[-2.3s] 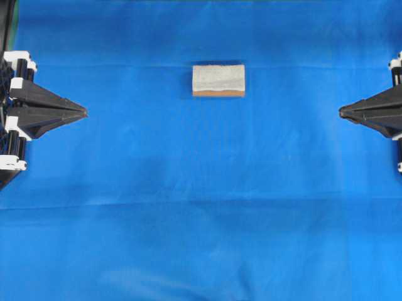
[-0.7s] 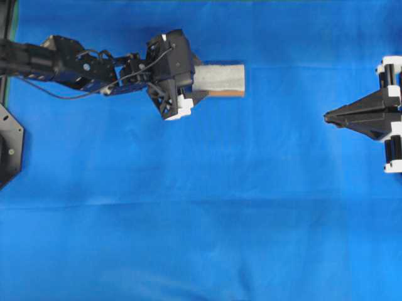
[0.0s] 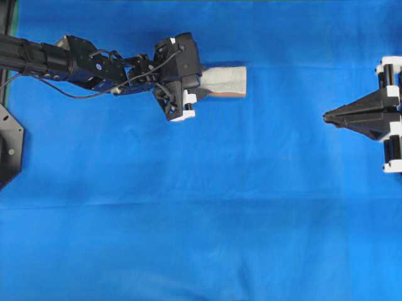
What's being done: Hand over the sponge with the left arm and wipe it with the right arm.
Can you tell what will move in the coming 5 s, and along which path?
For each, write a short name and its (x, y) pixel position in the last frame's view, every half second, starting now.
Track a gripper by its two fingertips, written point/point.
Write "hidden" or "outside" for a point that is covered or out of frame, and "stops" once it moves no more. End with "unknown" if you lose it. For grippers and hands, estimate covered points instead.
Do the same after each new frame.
grey and orange sponge: (220, 82) (220, 95) (218, 123) (217, 143) (215, 142) (214, 139) (213, 139) (212, 140) (212, 140) (213, 140) (214, 143)
robot's left gripper: (208, 73)/(211, 91) (208, 78)/(211, 94) (208, 129)/(209, 147) (206, 134)/(207, 152) (204, 132)/(205, 150) (204, 129)/(205, 147) (204, 129)/(205, 145) (205, 129)/(206, 145) (207, 130)/(208, 144) (209, 127)/(210, 153) (173, 109)/(172, 157)
robot's right gripper: (331, 125)/(330, 111) (326, 120)/(326, 106) (323, 114)/(323, 101) (301, 125)/(300, 112) (242, 152)/(242, 105) (225, 156)/(226, 109) (224, 163)/(225, 120) (224, 158)/(225, 126) (225, 151)/(225, 134) (226, 150)/(226, 133) (229, 149)/(229, 132)

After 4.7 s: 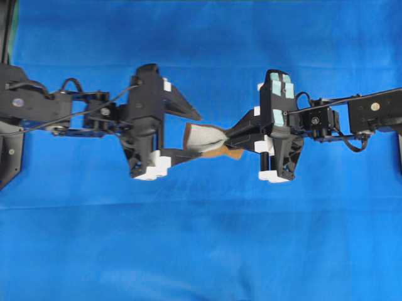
grey and orange sponge: (213, 140) (215, 145) (217, 154) (215, 155) (215, 154) (215, 153) (216, 159) (219, 141) (225, 97) (220, 136) (219, 164)
robot's left gripper: (203, 114)/(203, 161) (161, 107)/(160, 155) (157, 106)/(156, 155) (157, 106)/(156, 155) (157, 106)/(156, 155) (157, 106)/(156, 155) (157, 106)/(156, 155) (157, 107)/(155, 156) (158, 111)/(155, 160) stops
robot's right gripper: (227, 149)/(227, 132) (229, 150)/(229, 134) (229, 162)/(229, 147) (226, 160)/(226, 146) (234, 111)/(237, 97) (233, 112)/(236, 98) (233, 186)/(233, 171) (233, 157)/(233, 143) (240, 93)/(243, 80) (235, 153)/(235, 139) (237, 194)/(236, 179)

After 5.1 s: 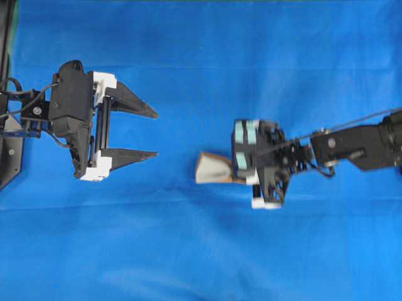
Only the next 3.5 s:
grey and orange sponge: (219, 169) (222, 130) (221, 122) stops
robot's left gripper: (158, 111)/(155, 160) (158, 111)/(155, 160) (158, 111)/(155, 160) (158, 111)/(155, 160) (158, 111)/(155, 160) (158, 111)/(155, 160) (157, 110)/(154, 159) (104, 98)/(98, 151)
robot's right gripper: (235, 182)/(235, 167) (236, 123)/(238, 109) (234, 125)/(235, 111) (232, 138)/(234, 108) (231, 139)/(235, 99) (240, 129)/(244, 82) (241, 129)/(245, 83) (298, 124)/(302, 72)

